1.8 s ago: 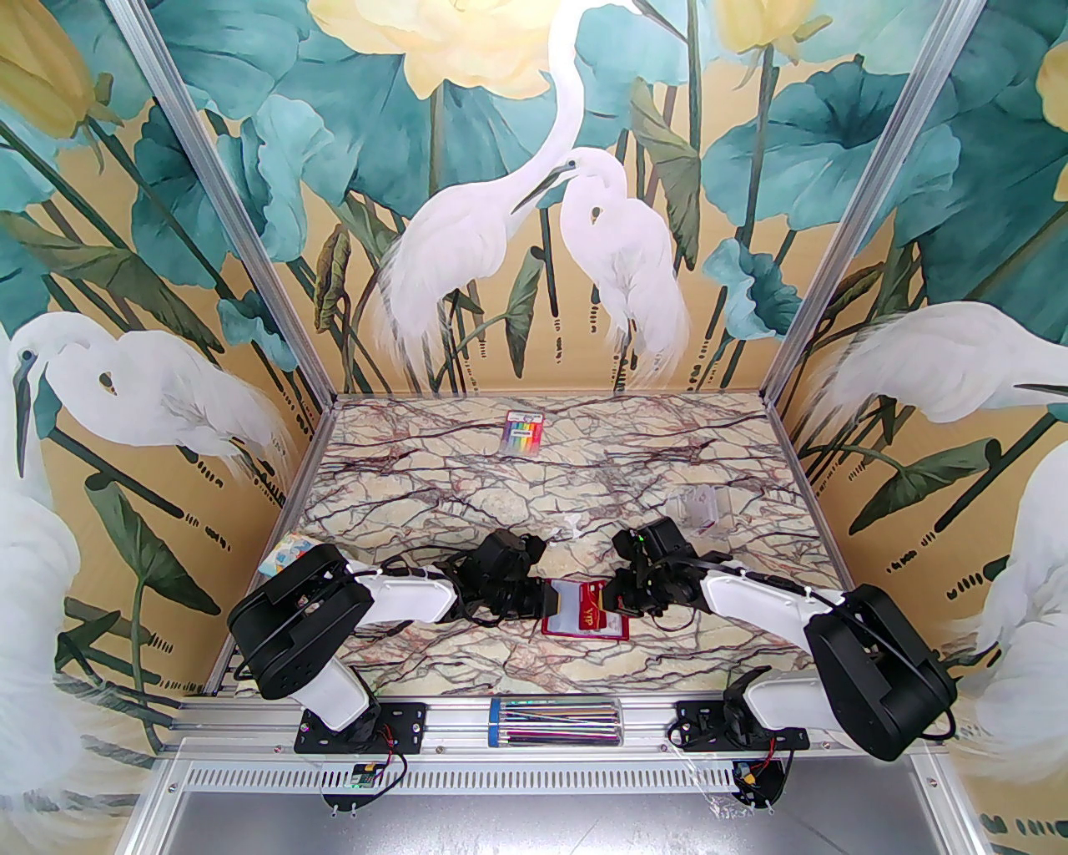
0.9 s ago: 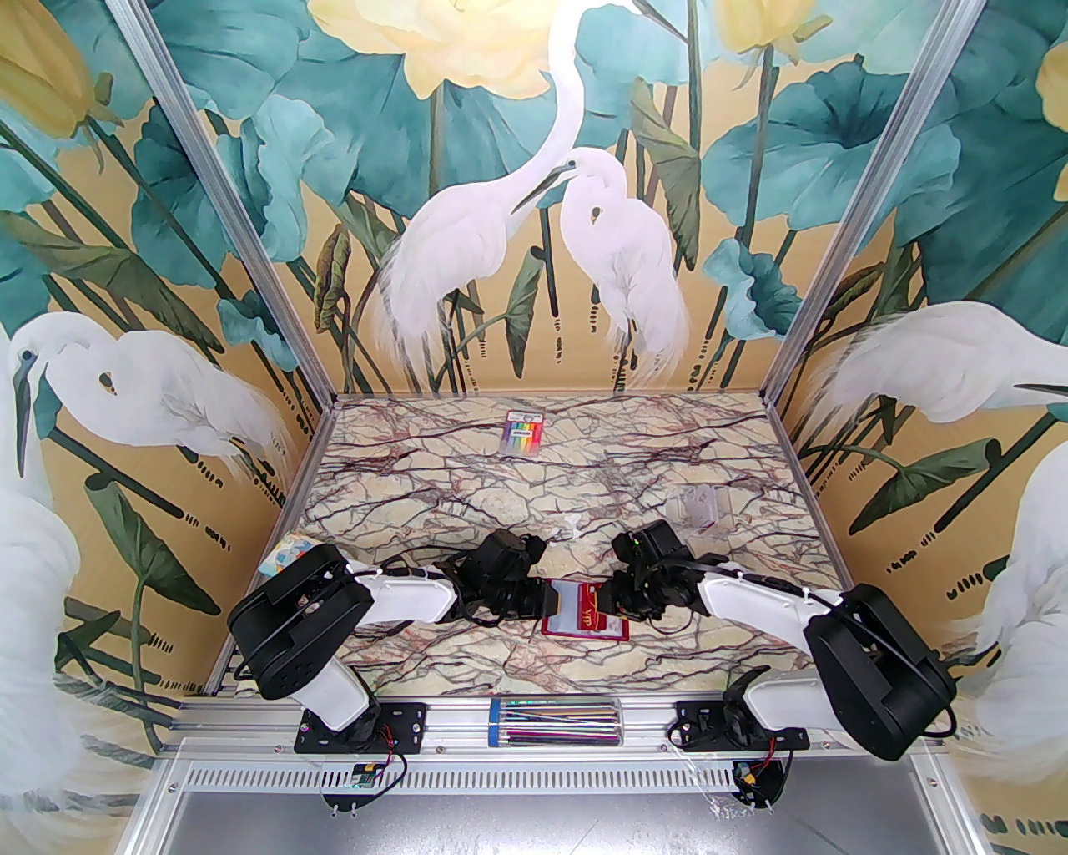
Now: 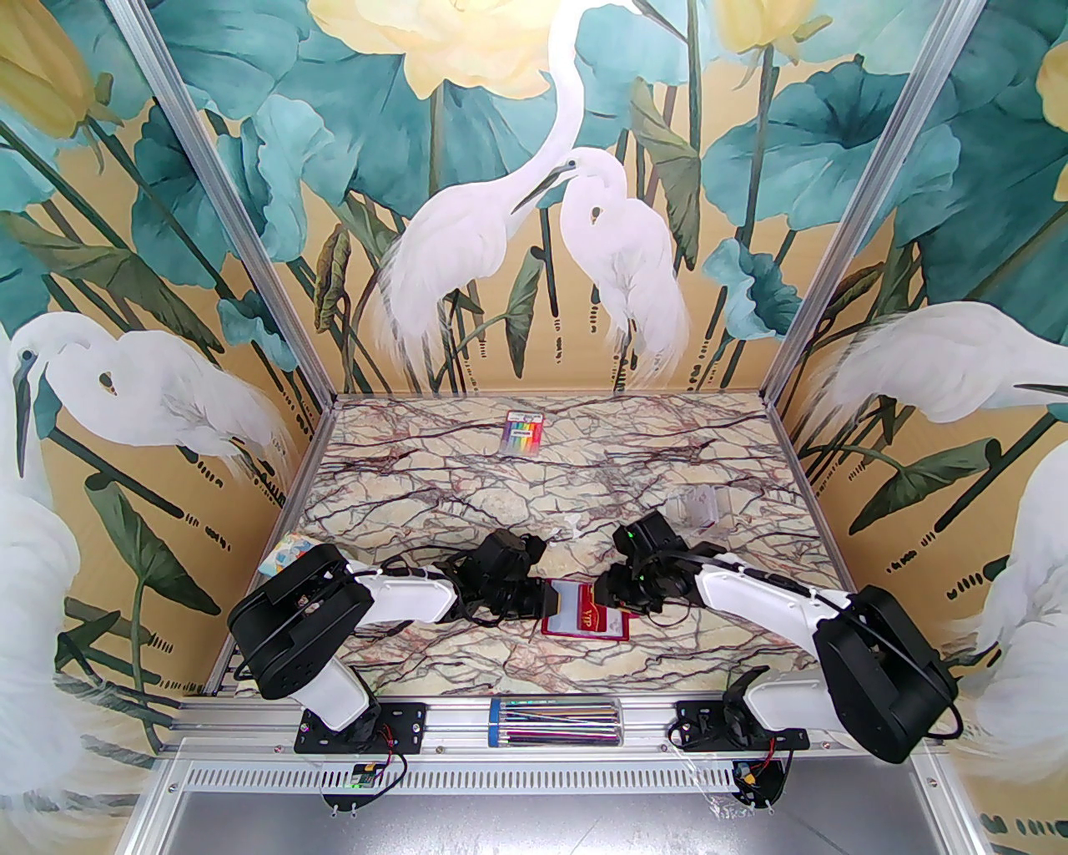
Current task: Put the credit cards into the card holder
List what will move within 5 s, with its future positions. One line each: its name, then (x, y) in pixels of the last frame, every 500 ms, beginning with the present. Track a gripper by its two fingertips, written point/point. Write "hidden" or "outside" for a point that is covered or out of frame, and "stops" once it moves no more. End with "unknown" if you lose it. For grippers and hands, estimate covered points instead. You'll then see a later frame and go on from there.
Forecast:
red credit card: (592, 606) (592, 606) (592, 606) (592, 606) (589, 607) (581, 608) (571, 608) (567, 608) stops
right gripper: (592, 590)/(596, 600) (592, 588)/(596, 598) (589, 590)/(592, 600) (588, 590)/(592, 600) (585, 592)/(589, 600) (579, 593)/(582, 602) (571, 594)/(574, 603) (568, 594)/(571, 603) stops

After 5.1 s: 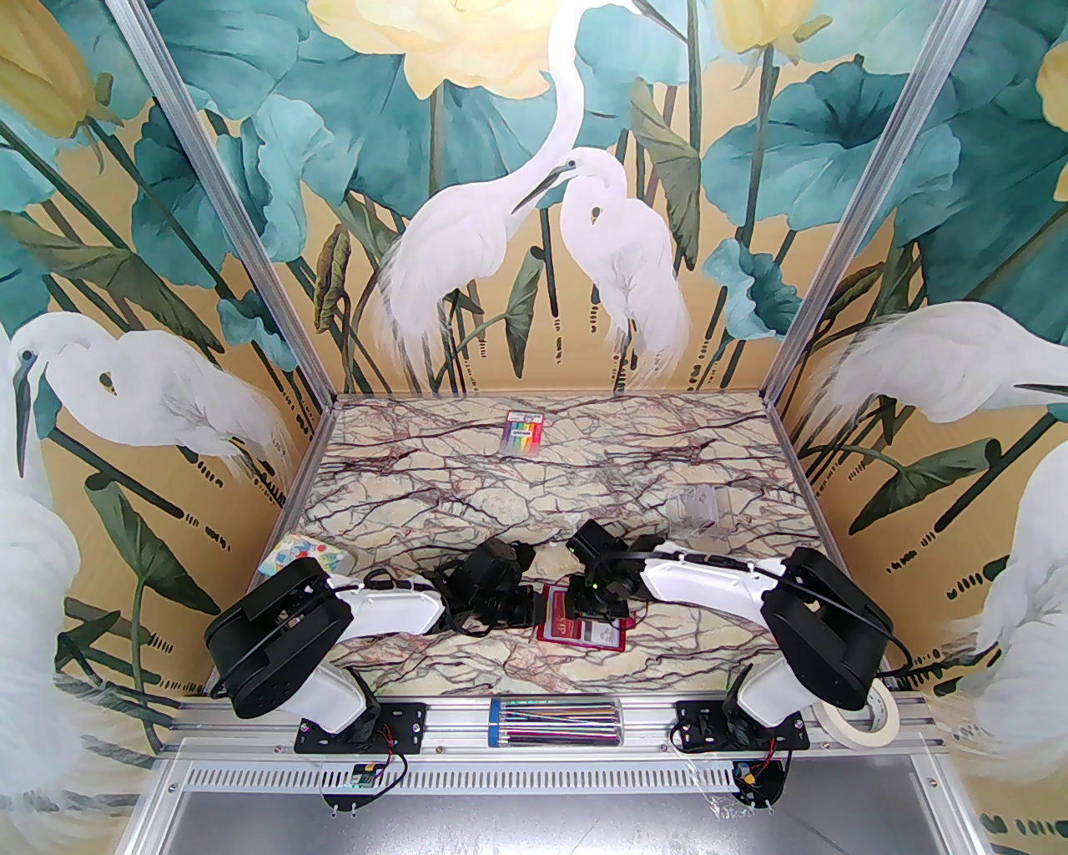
right gripper: (566, 603)/(569, 611) (566, 609)/(569, 617) (564, 605)/(567, 613) (561, 596)/(565, 604) (562, 600)/(566, 608) (560, 608)/(563, 615) (560, 610)/(563, 616) (563, 606)/(567, 614) (569, 598)/(573, 607) (585, 592)/(588, 601) (607, 588)/(611, 596)

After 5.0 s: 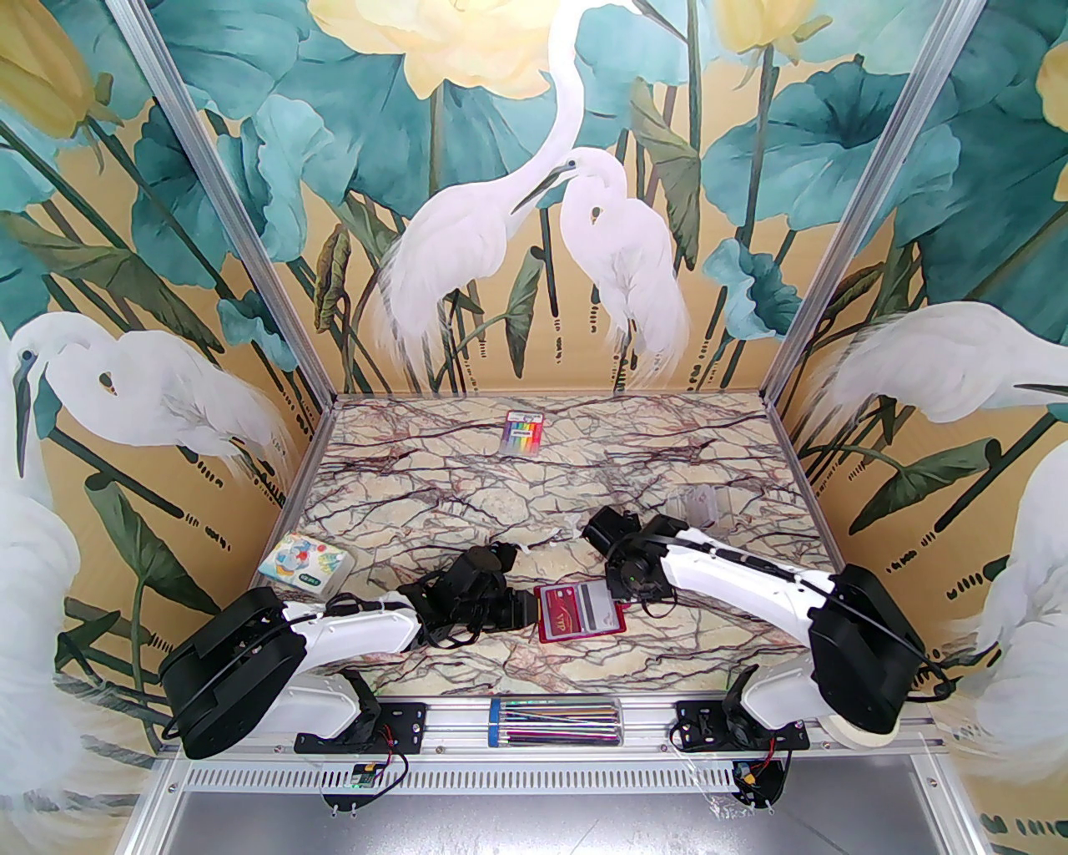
left gripper: (537, 608)/(532, 618) (537, 608)/(532, 618) (538, 608)/(532, 618) (541, 607)/(534, 617) (546, 606)/(540, 616) (551, 602)/(545, 614) (555, 597)/(547, 609) (554, 596)/(547, 608) (554, 597)/(550, 608) (564, 594)/(560, 604) (579, 590)/(574, 599)

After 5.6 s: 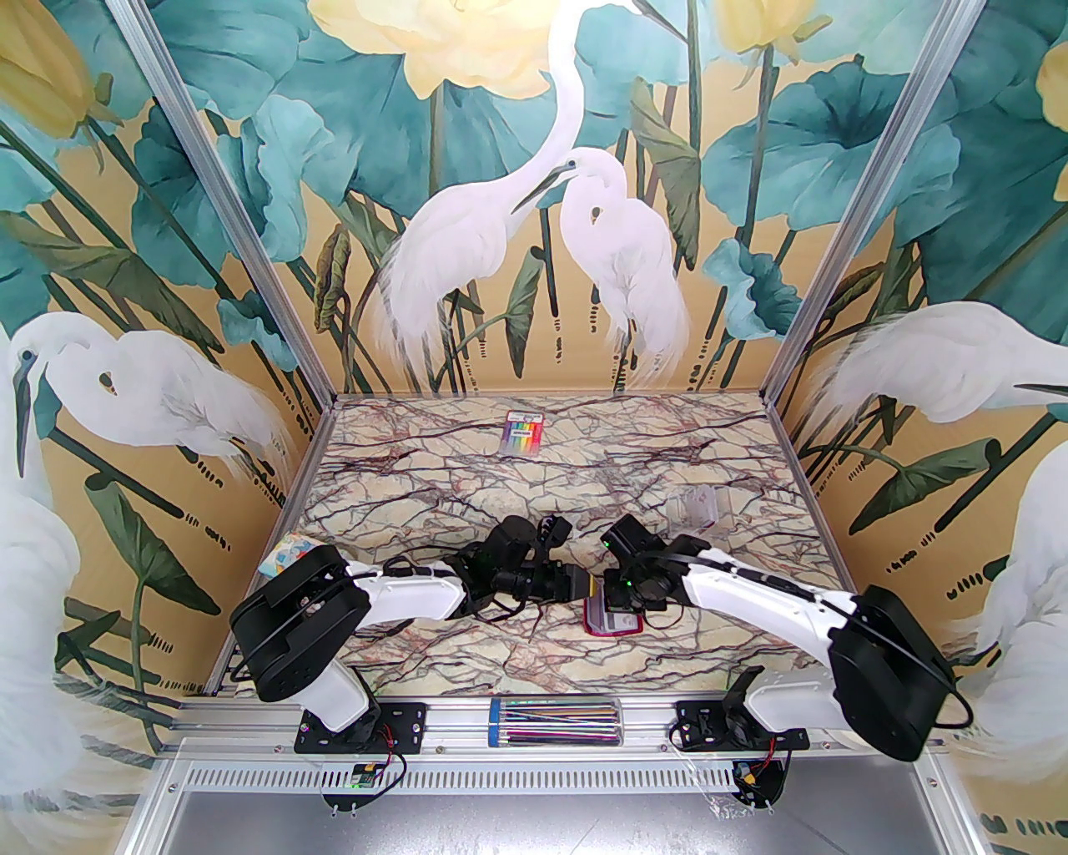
left gripper: (597, 584)/(592, 593) (605, 588)/(600, 596) (613, 591)/(608, 599) (620, 594)/(615, 602) (616, 593)/(612, 601) (609, 595)/(607, 604) stops
right gripper: (606, 596)/(609, 604) (618, 598)/(621, 607) (630, 600)/(633, 610) (632, 598)/(636, 609) (624, 598)/(629, 609) stops

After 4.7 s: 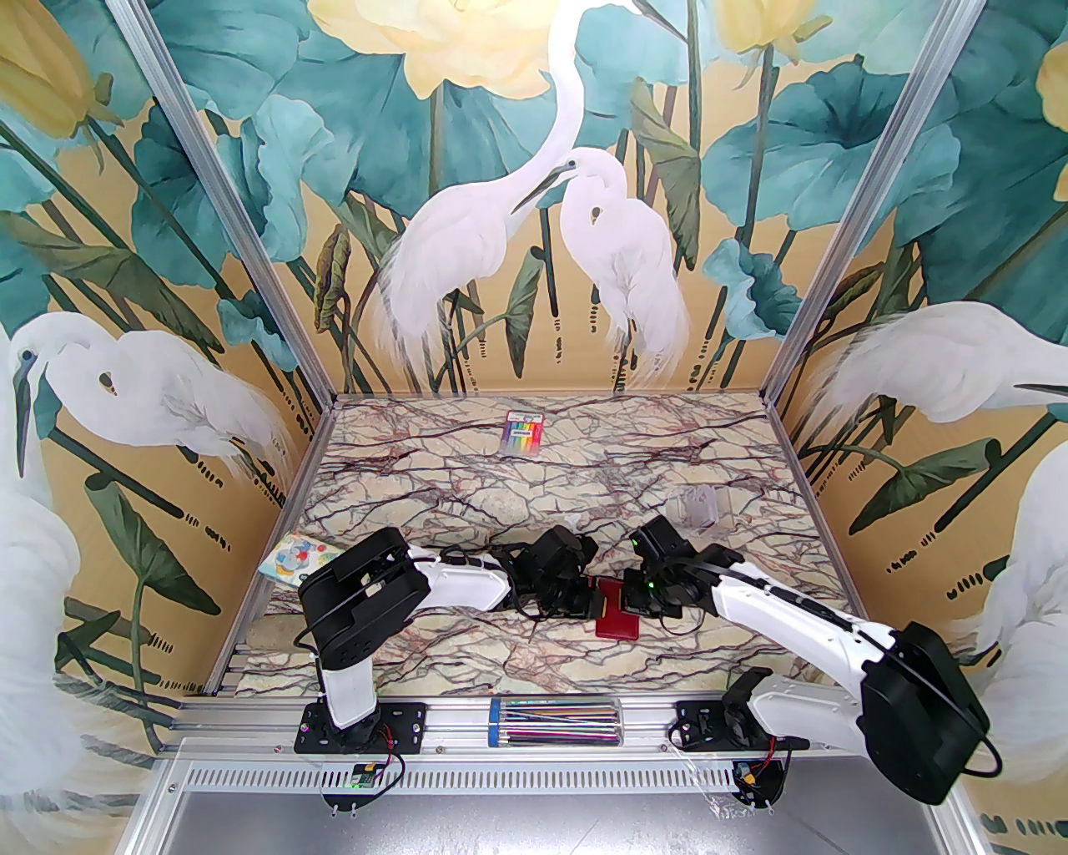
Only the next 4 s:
left gripper: (604, 601)/(604, 610) (604, 601)/(604, 610) (604, 601)/(604, 610) (604, 601)/(604, 610) (604, 601)/(604, 610) (520, 563)/(489, 575) (416, 514)/(345, 531) (397, 499)/(332, 516) (409, 478)/(347, 489)
right gripper: (621, 596)/(627, 606) (622, 598)/(627, 608) (619, 600)/(624, 608) (618, 598)/(623, 608) (617, 598)/(622, 608) (645, 559)/(676, 566) (679, 511)/(743, 514) (692, 489)/(758, 499) (689, 483)/(758, 493)

